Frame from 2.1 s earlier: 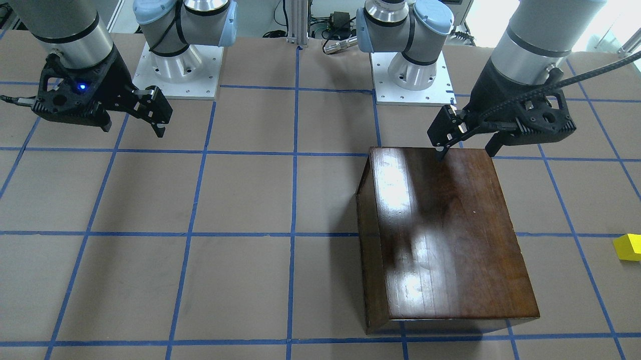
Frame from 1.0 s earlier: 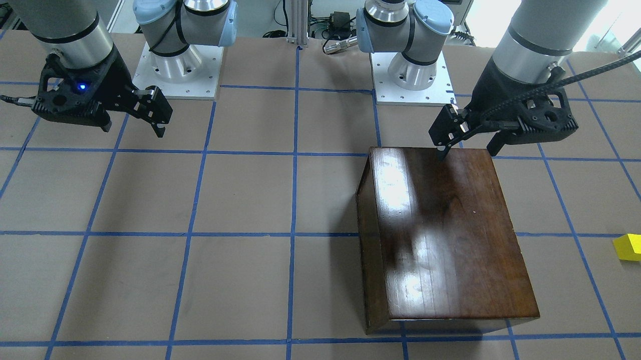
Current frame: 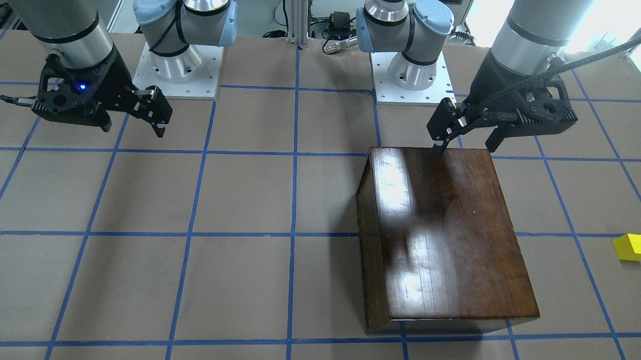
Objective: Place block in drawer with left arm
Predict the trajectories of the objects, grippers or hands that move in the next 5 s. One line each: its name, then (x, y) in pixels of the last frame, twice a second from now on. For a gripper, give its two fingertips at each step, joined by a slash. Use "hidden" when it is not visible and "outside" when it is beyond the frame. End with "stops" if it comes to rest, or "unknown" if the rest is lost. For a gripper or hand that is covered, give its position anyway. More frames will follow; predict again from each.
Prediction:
robot's left gripper: (485, 150)/(437, 154) (488, 149)/(440, 153) (510, 164)/(463, 169) (554, 193)/(507, 193) (587, 207)/(544, 204) (582, 221)/(545, 215) (555, 233)/(526, 225) (538, 236)/(511, 228) (527, 236)/(503, 229) (525, 237)/(501, 230) (528, 240)/(506, 234)

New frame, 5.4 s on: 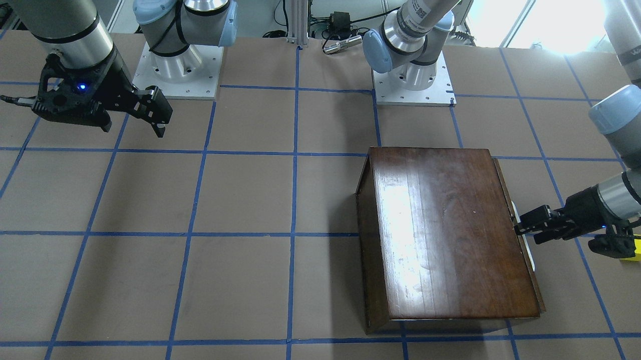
wooden drawer with metal handle: (453, 238) (466, 237) (476, 237) (484, 238) (490, 238) (495, 238) stops
robot's left gripper: (533, 240)/(510, 234) (545, 239)/(522, 233) (555, 236)/(532, 231) (565, 233)/(540, 228) (571, 231)/(545, 227) (579, 231)/(553, 227) (584, 231)/(557, 226) (586, 230)/(557, 225) (592, 229)/(559, 225) (619, 230)/(584, 227) outside/(609, 231)

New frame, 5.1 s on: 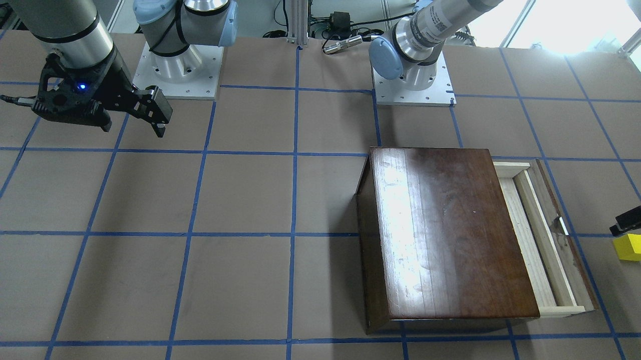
yellow block: (629, 247) (629, 247) (629, 247) (630, 247) (631, 247) (632, 241) (633, 231) (629, 223) (593, 227) (568, 229) (552, 230)
robot's left gripper: outside/(613, 233) outside/(626, 241) outside/(626, 245) outside/(618, 246) outside/(621, 248) outside/(632, 245) outside/(638, 231) outside/(622, 223) (608, 227)/(584, 226) (567, 233)/(543, 233) (551, 233)/(528, 233)

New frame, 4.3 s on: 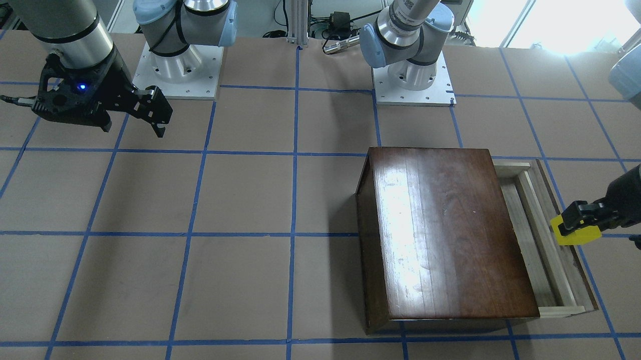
yellow block: (575, 229) (559, 230) (544, 231) (535, 231) (528, 232) stops
robot's left gripper: (587, 231)/(562, 231) (554, 233)/(530, 233) (550, 233)/(527, 233) (564, 229)/(525, 230) (574, 207)/(531, 209) (583, 148)/(536, 151) (574, 121)/(527, 125) (511, 129)/(462, 132) (477, 133)/(428, 133) (475, 135)/(426, 135) (476, 143)/(427, 143)

